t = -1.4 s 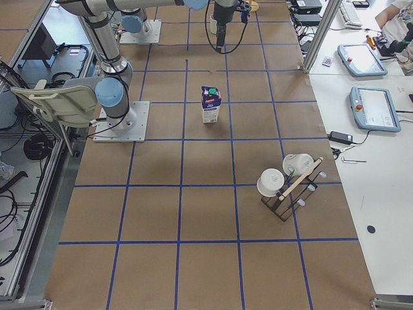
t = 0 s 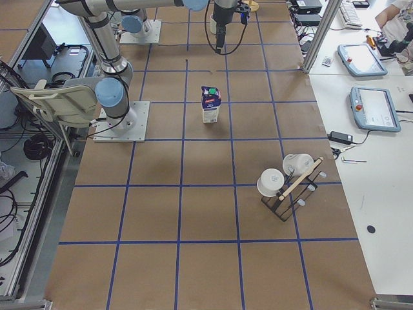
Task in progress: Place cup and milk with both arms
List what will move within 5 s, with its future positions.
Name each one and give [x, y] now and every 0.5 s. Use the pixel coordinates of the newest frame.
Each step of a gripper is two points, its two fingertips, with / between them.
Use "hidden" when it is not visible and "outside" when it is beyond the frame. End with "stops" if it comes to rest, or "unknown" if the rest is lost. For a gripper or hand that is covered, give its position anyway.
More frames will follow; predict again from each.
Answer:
white cup: [216, 25] [216, 25] [216, 25] [216, 25] hidden hidden hidden hidden hidden hidden [244, 52]
left gripper: [218, 53]/[219, 48] [217, 55]/[218, 50] [216, 56]/[217, 51] [216, 57]/[217, 52] [216, 64]/[217, 58] [217, 76]/[218, 70] [218, 88]/[219, 81] [216, 94]/[217, 88] [213, 98]/[214, 92] stops
right gripper: outside outside outside outside outside outside [216, 19]/[216, 15] [218, 20]/[218, 17] [221, 21]/[221, 19] [235, 36]/[235, 33] [246, 48]/[246, 45]

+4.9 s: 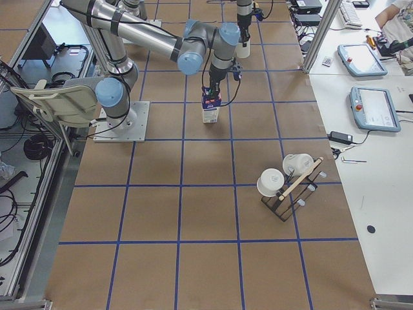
blue and white milk carton: [210, 105] [215, 103] [223, 99] [231, 93] [240, 88] [245, 82] [247, 77] [250, 72] stops
white cup: [243, 49] [246, 58] [247, 62] [246, 64] stops
left gripper: [212, 97]/[213, 94] [217, 95]/[217, 92] [224, 91]/[224, 88] [233, 85]/[233, 81] [241, 79]/[242, 75] [246, 73]/[247, 70] [249, 68]/[250, 65] [252, 64]/[252, 61] [252, 64]/[252, 59] [247, 63]/[248, 57] [237, 58]/[238, 53]
right gripper: [245, 46]/[245, 43] [248, 54]/[248, 51] [249, 59]/[249, 55] [248, 60]/[248, 57] [247, 62]/[247, 59] [247, 61]/[247, 57] [247, 58]/[247, 54] [247, 56]/[247, 51] outside outside outside

